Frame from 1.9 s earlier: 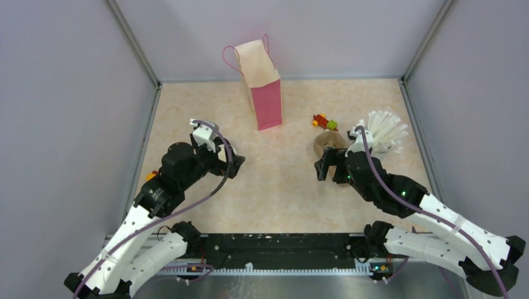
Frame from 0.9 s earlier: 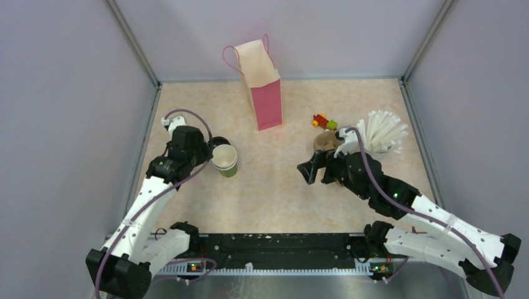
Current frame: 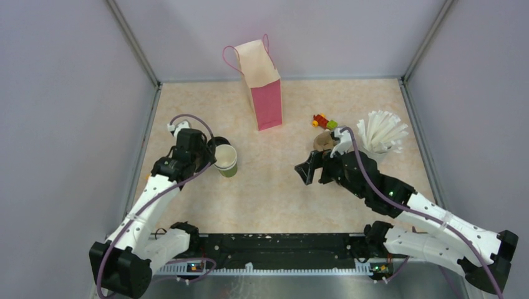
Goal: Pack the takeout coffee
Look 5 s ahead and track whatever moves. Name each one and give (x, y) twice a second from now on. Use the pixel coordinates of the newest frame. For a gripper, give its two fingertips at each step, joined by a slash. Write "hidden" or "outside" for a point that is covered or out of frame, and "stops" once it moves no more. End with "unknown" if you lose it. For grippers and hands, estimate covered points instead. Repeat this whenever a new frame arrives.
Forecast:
dark paper cup: (225, 159) (225, 159) (227, 161) (238, 163) (241, 162) (242, 163) (242, 165) (238, 165) (230, 161) (222, 158) (226, 176)
green paper cup: (226, 162) (226, 162) (227, 164) (239, 166) (243, 165) (243, 166) (244, 171) (246, 172) (246, 169) (246, 165) (243, 156)
robot's left gripper: (206, 160)/(214, 156) (209, 161)/(213, 159) (214, 159)/(214, 159) (224, 160)/(224, 160) (228, 159)/(228, 159) (230, 160)/(230, 160) (230, 162)/(230, 162) (227, 156)/(227, 156) (218, 139)/(218, 139) (207, 153)/(207, 153) (213, 171)/(213, 171)
robot's right gripper: (296, 166)/(317, 160) (297, 166)/(317, 160) (297, 167)/(318, 161) (282, 168)/(301, 163) (259, 172)/(273, 171) (254, 169)/(266, 169) (255, 172)/(267, 172) (256, 172)/(269, 172) (254, 177)/(264, 175) (244, 184)/(252, 180) (248, 164)/(257, 162)

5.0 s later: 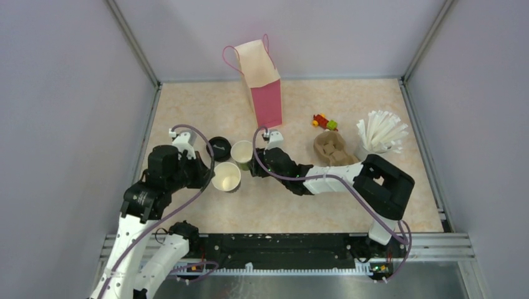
dark paper cup: (226, 178) (245, 189) (266, 194) stops
robot's left gripper: (214, 172)/(214, 172) (234, 182)/(234, 182) (256, 185)/(256, 185) (245, 175)/(265, 178) (204, 150)/(227, 145) (196, 154)/(206, 150) (205, 152)/(210, 150) (208, 149)/(208, 149) (209, 150)/(209, 150) (203, 145)/(212, 142) (208, 141)/(213, 141)
robot's right gripper: (249, 164)/(259, 162) (271, 156)/(284, 154) (296, 157)/(310, 155) (297, 162)/(312, 160) (293, 167)/(314, 162) (293, 168)/(313, 162) stops

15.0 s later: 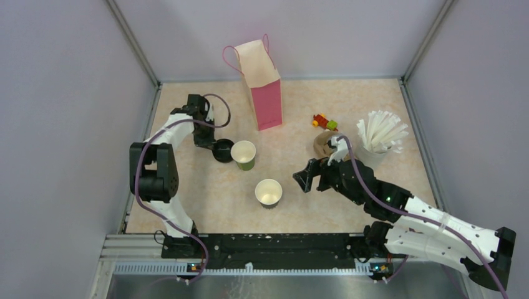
black cup lid: (223, 149) (223, 150) (224, 150) (225, 151) (224, 149) (222, 144) (222, 141) (224, 141) (225, 141) (226, 142) (238, 131)
black cup lid: hidden hidden hidden hidden hidden hidden (219, 147) (211, 150) (204, 153) (199, 156) (199, 156)
robot's left gripper: (212, 148)/(212, 148) (212, 146)/(212, 146) (212, 147)/(212, 147) (213, 148)/(213, 148) (212, 143)/(212, 143) (210, 139)/(210, 139) (210, 139)/(210, 139) (212, 139)/(212, 139) (213, 139)/(213, 139) (209, 139)/(217, 138) (180, 143)/(199, 135)
robot's right gripper: (295, 173)/(314, 167) (295, 173)/(314, 167) (295, 173)/(314, 167) (295, 173)/(314, 167) (295, 174)/(314, 168) (289, 170)/(309, 164) (259, 141)/(276, 136) (242, 138)/(252, 135) (236, 140)/(242, 137) (237, 137)/(237, 137) (249, 124)/(249, 124)

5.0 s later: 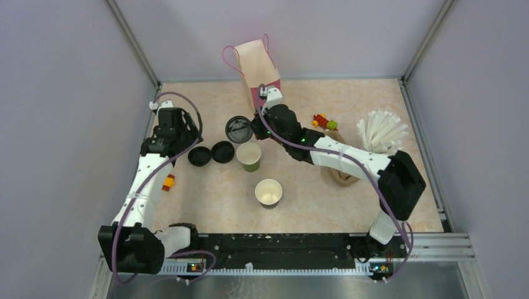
black cup lid: (239, 130) (266, 137) (273, 136) (274, 135) (275, 135) (275, 135) (275, 135) (277, 149) (276, 165) (275, 171) (273, 179)
black cup lid: (199, 156) (199, 156) (200, 156) (200, 148) (202, 140) (219, 147) (223, 152) stops
robot's left gripper: (179, 145)/(197, 136) (183, 161)/(192, 153) (186, 162)/(191, 157) (192, 162)/(192, 162) (194, 143)/(194, 143) (211, 151)/(211, 151) (213, 154)/(215, 152) (206, 149)/(219, 142) (239, 138)/(251, 145) (242, 164)/(246, 186) (252, 169)/(251, 190)
robot's right gripper: (251, 123)/(251, 123) (279, 131)/(279, 131) (286, 129)/(286, 129) (287, 129)/(287, 129) (288, 130)/(288, 130) (288, 130)/(288, 130) (288, 130)/(288, 130) (289, 141)/(289, 141) (287, 158)/(287, 158) (286, 166)/(286, 166) (282, 173)/(282, 173)

